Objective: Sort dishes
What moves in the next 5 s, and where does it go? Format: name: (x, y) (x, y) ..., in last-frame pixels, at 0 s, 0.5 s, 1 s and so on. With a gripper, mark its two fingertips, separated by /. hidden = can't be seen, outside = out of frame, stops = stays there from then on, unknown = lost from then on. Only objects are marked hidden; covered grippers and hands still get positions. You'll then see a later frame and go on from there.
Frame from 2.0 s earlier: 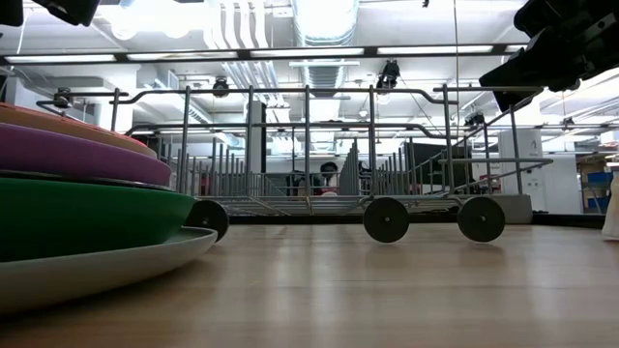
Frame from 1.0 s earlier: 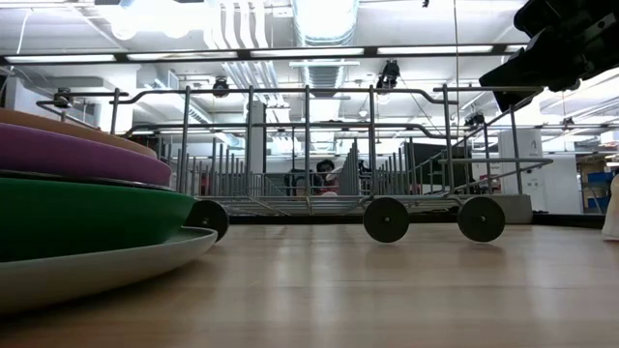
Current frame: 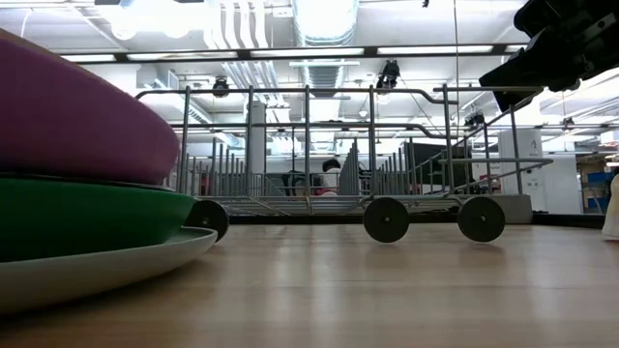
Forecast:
translucent orange plate: hidden (46, 60) hidden hidden hidden hidden hidden (203, 62) (241, 83) (279, 105) (300, 140)
brown plate: (58, 95) (55, 129) (55, 140) stops
purple plate: (70, 125) (65, 147) (64, 156) stops
robot's left gripper: outside outside outside outside outside outside (187, 1)/(187, 1) (190, 23)/(190, 23) (241, 14)/(241, 14) (286, 46)/(286, 46) (297, 107)/(297, 107)
robot's right gripper: (480, 84)/(480, 84) (480, 84)/(480, 84) (480, 84)/(480, 84) (480, 84)/(480, 84) (480, 84)/(480, 84) (480, 84)/(480, 84) (472, 84)/(471, 84) (466, 84)/(466, 84) (466, 85)/(466, 85) (470, 99)/(469, 99) (469, 104)/(469, 105)

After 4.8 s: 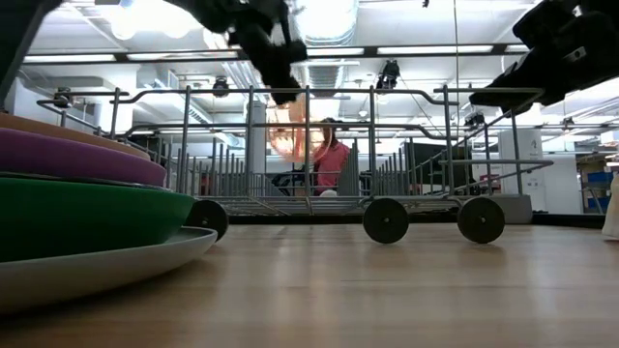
translucent orange plate: (298, 130) (303, 155) (292, 165) (288, 172) (285, 177) stops
robot's left gripper: (294, 94)/(294, 94) (301, 118)/(301, 118) (295, 133)/(295, 133) (291, 137)/(291, 137) (290, 138)/(290, 140) (290, 118)/(292, 121) (292, 60)/(291, 56) outside outside (105, 48)/(101, 43) outside

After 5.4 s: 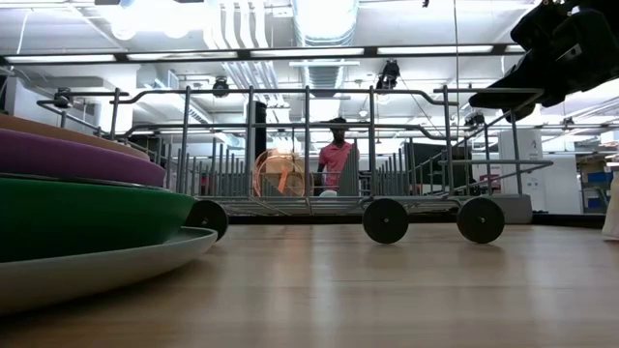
translucent pink plate: hidden hidden hidden hidden hidden (39, 110) (40, 94) (48, 39) hidden hidden hidden
robot's right gripper: (470, 106)/(469, 106) (470, 106)/(470, 106) (470, 106)/(470, 107) (470, 106)/(470, 107) (470, 106)/(470, 107) (470, 106)/(470, 107) (466, 88)/(466, 88) (465, 66)/(465, 66) (463, 31)/(462, 33) outside outside

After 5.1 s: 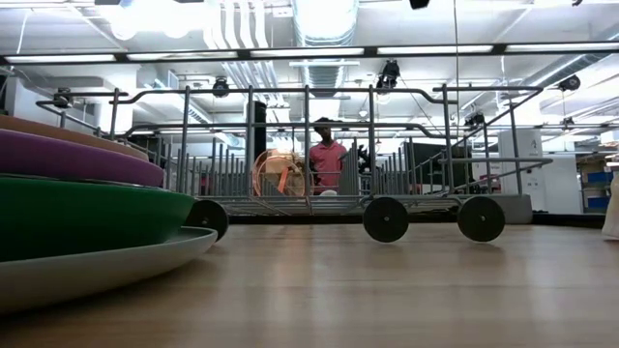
translucent pink plate: hidden hidden hidden hidden hidden hidden (278, 0) (274, 2) (268, 17) (262, 56) (270, 90)
robot's left gripper: outside outside outside outside outside outside outside outside outside (253, 16)/(253, 16) (262, 56)/(262, 56)
robot's right gripper: outside outside outside outside outside outside outside outside outside (416, 21)/(415, 34) (425, 48)/(423, 58)

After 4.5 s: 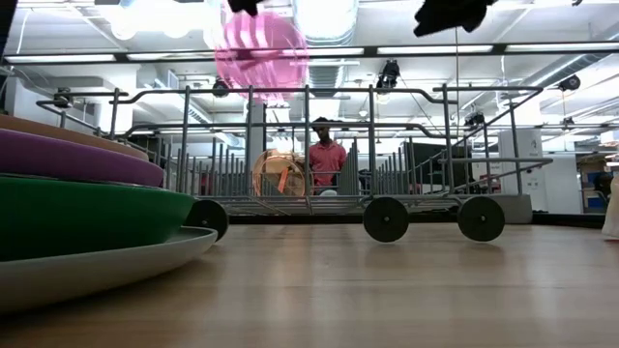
translucent pink plate: (262, 56) (270, 90) (280, 125) (283, 138) (283, 148) (282, 153) (282, 158) (283, 161) (285, 164) (290, 173) (290, 178)
robot's left gripper: (253, 16)/(253, 16) (262, 56)/(262, 56) (273, 91)/(273, 91) (278, 106)/(278, 106) (280, 114)/(280, 114) (281, 114)/(281, 114) (278, 124)/(278, 124) (277, 126)/(277, 126) (279, 128)/(279, 128) stops
robot's right gripper: (416, 21)/(415, 34) (425, 48)/(423, 58) (428, 70)/(428, 77) (432, 82)/(433, 88) (430, 81)/(431, 87) (431, 81)/(431, 87) (431, 83)/(432, 88) stops

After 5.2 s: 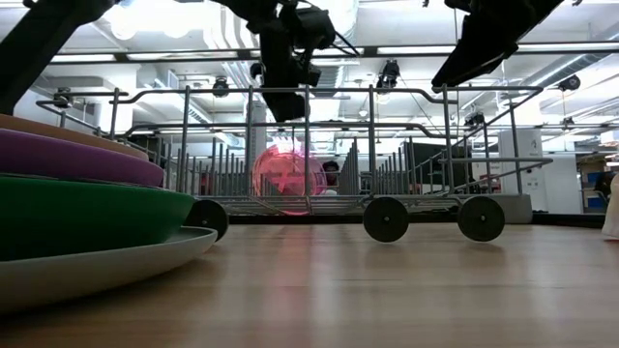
brown plate: (54, 144) (54, 144) (54, 144) (54, 144) (54, 144) (54, 144) (54, 144) (55, 141) (60, 123) (67, 99) (72, 102)
light grey plate: hidden hidden hidden hidden hidden hidden hidden hidden (61, 149) (68, 139) (72, 140)
robot's left gripper: (279, 121)/(281, 124) (284, 82)/(286, 83) (288, 37)/(289, 37) outside (67, 7)/(60, 5) outside outside outside outside outside outside
robot's right gripper: (433, 86)/(433, 91) (433, 87)/(433, 92) (435, 90)/(434, 94) (434, 89)/(433, 93) (423, 62)/(422, 75) outside/(422, 6) outside/(383, 31) outside outside/(221, 24) (173, 63)/(203, 95) (154, 112)/(190, 139)

